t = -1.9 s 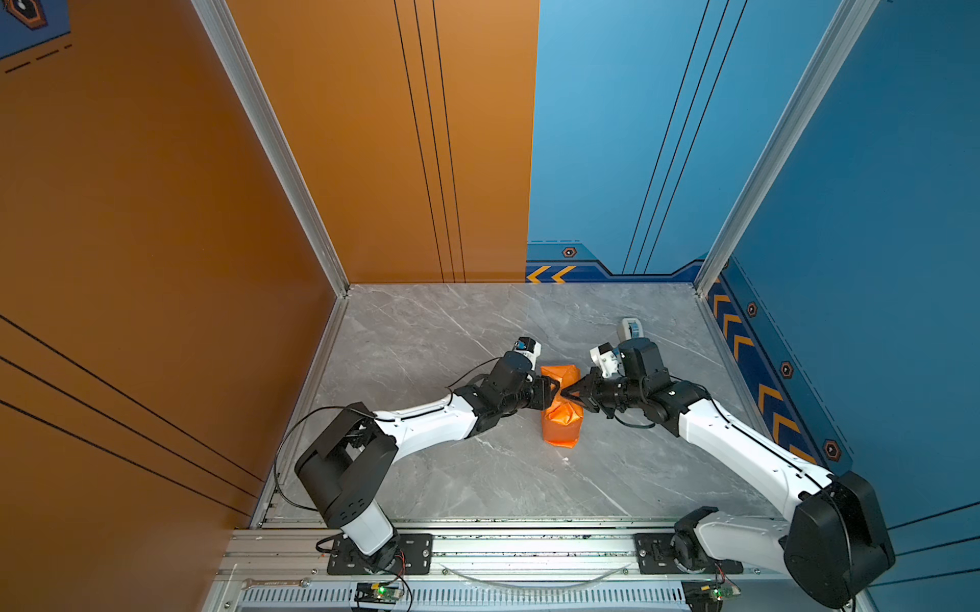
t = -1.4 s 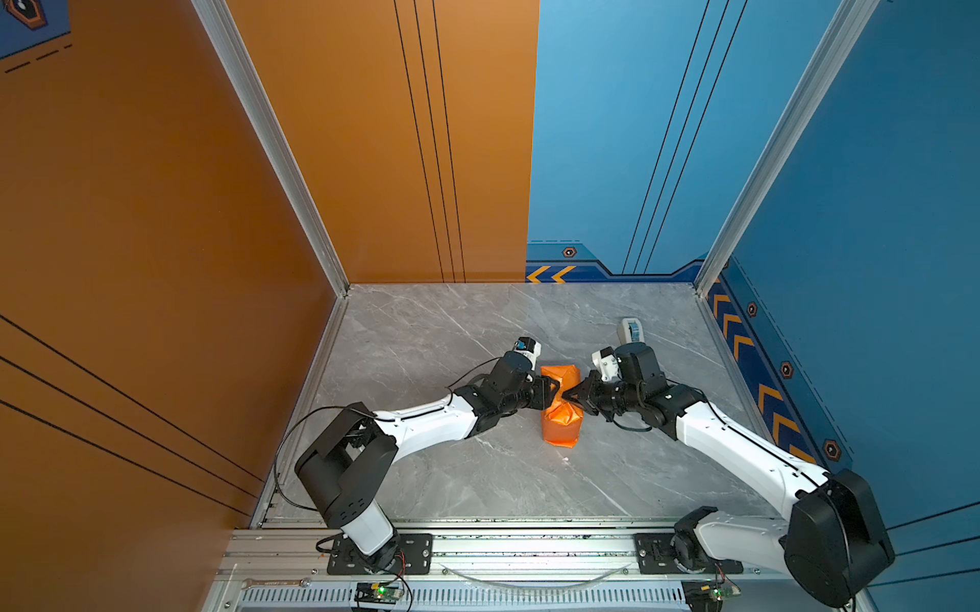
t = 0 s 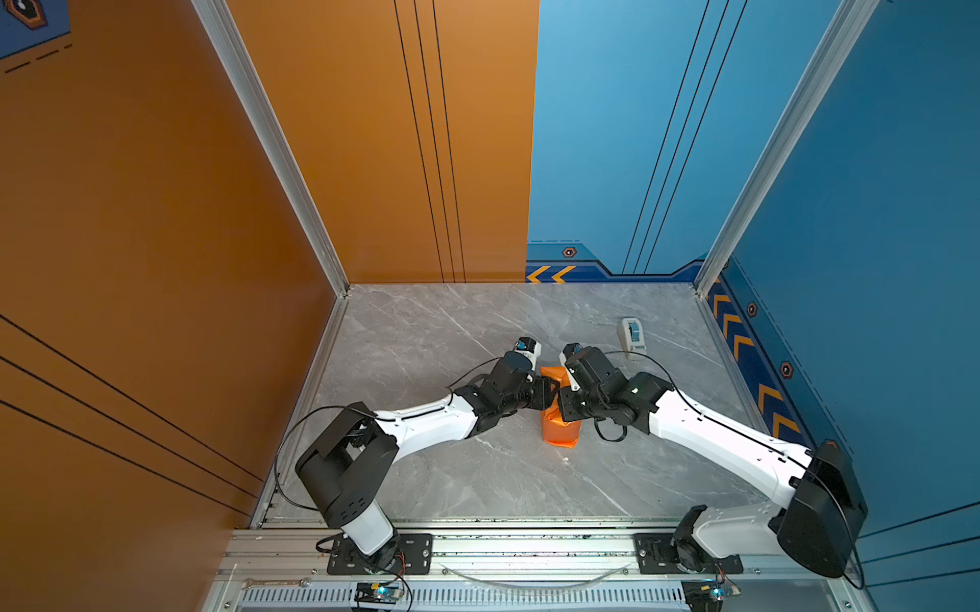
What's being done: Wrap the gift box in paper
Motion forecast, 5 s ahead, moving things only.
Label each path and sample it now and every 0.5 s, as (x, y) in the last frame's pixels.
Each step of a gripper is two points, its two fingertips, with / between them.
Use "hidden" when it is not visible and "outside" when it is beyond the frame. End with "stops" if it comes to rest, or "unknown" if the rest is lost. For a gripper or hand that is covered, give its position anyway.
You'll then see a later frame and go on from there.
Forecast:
robot's right gripper: (559, 402)/(566, 401) (560, 400)/(574, 397) (567, 388)/(570, 388) (562, 388)/(562, 389) (563, 382)/(563, 382) (568, 388)/(568, 388) (565, 391)/(566, 391) (562, 394)/(562, 394) stops

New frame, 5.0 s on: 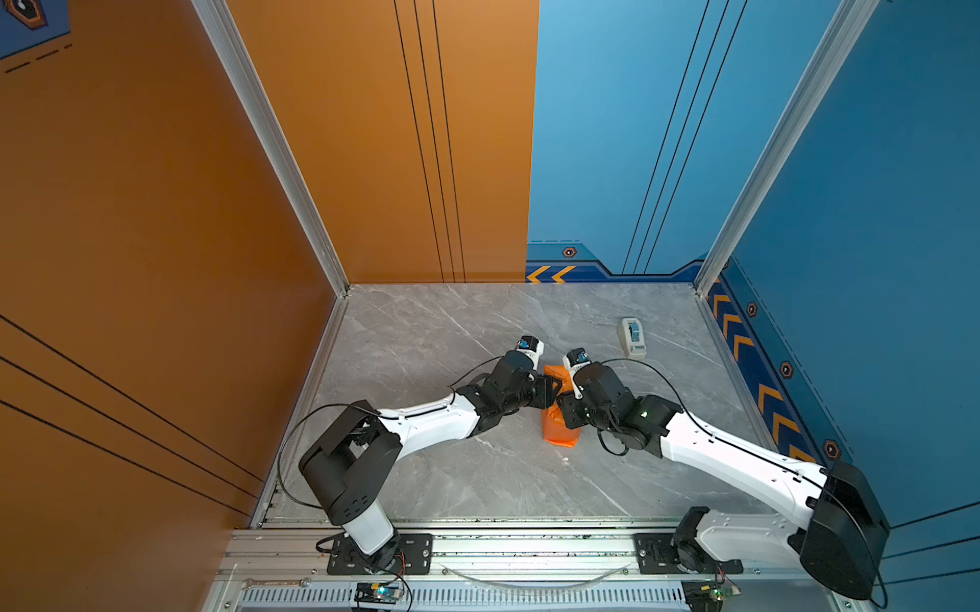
robot's right gripper: (558, 400)/(571, 396) (563, 390)/(586, 388) (571, 389)/(572, 389) (570, 399)/(570, 399) (570, 372)/(571, 372) (565, 377)/(570, 378) (567, 388)/(591, 388) (565, 398)/(583, 398) (568, 394)/(580, 394) (568, 394)/(579, 394) (574, 392)/(591, 393)

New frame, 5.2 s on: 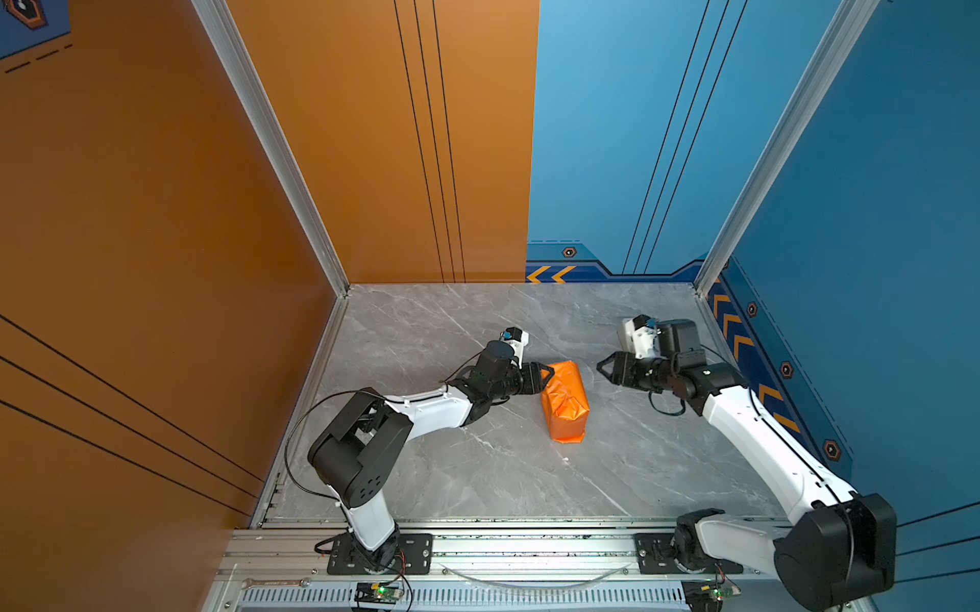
robot's right gripper: (599, 366)/(614, 370) (636, 344)/(644, 350) (637, 342)/(644, 347) (636, 335)/(643, 339) (632, 334)/(638, 339) (633, 336)/(636, 339) (635, 338)/(635, 339) (635, 338)/(635, 339) (640, 342)/(640, 343) (643, 352)/(643, 353) (639, 356)/(639, 356)

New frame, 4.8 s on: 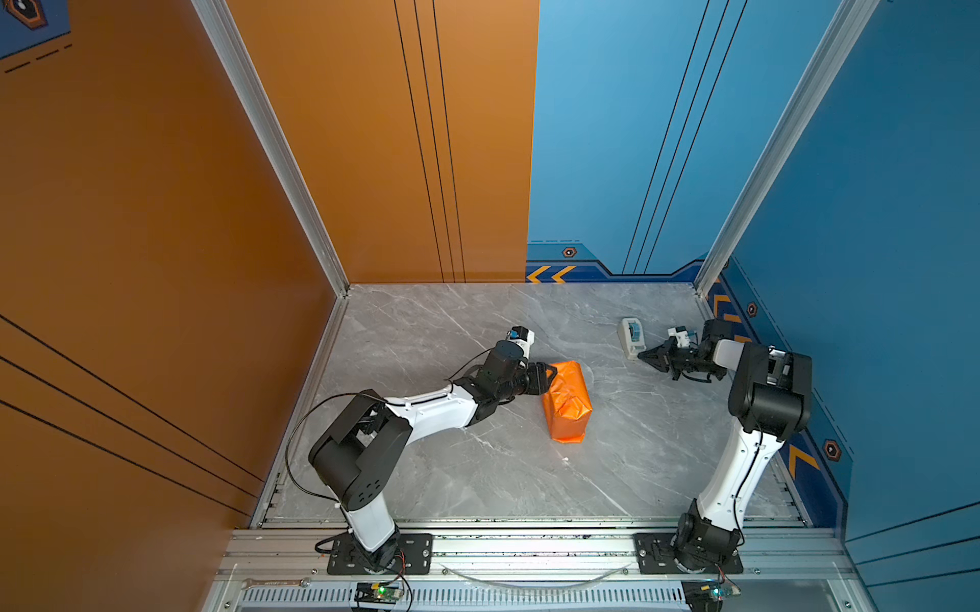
robot's right gripper: (639, 356)/(639, 356) (639, 356)/(640, 356) (638, 356)/(638, 357) (639, 362)/(640, 362) (612, 339)/(612, 339) (560, 369)/(560, 369) stops

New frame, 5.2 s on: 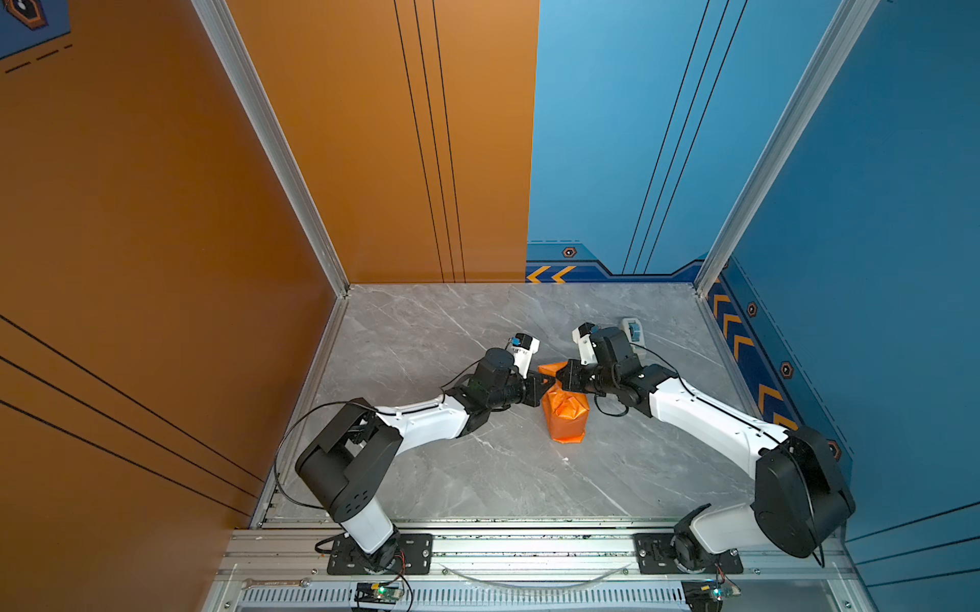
robot's left gripper: (555, 381)/(556, 381) (559, 380)/(559, 380) (559, 380)/(559, 380) (559, 380)/(559, 380) (559, 379)/(559, 379) (548, 359)/(566, 364) (538, 389)/(554, 392) (551, 383)/(567, 386) (595, 398)/(612, 406) (560, 381)/(580, 387) (451, 362)/(483, 360)
robot's right gripper: (558, 376)/(558, 376) (559, 375)/(560, 375) (562, 375)/(568, 376) (566, 370)/(567, 370) (558, 369)/(559, 369) (573, 347)/(580, 349) (582, 394)/(584, 395) (569, 403)/(572, 404) (613, 408)/(619, 413) (625, 406)/(634, 412) (593, 394)/(604, 399)

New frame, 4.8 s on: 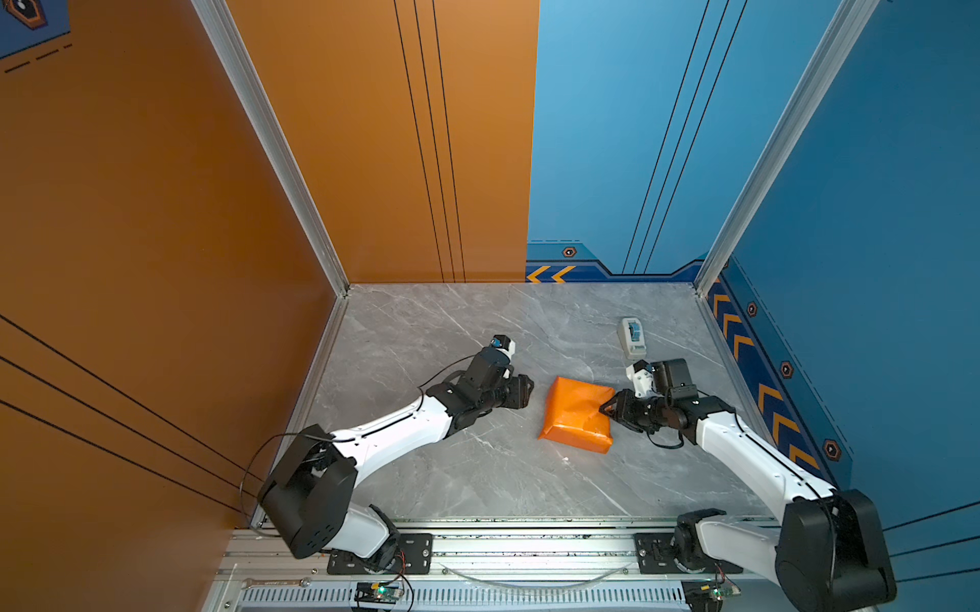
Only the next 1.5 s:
robot's left gripper: (510, 381)/(532, 383) (398, 370)/(439, 368) (384, 375)/(421, 374) (377, 373)/(414, 368)
robot's right gripper: (599, 409)/(609, 414) (623, 363)/(655, 373) (642, 371)/(677, 377) (632, 371)/(668, 373)

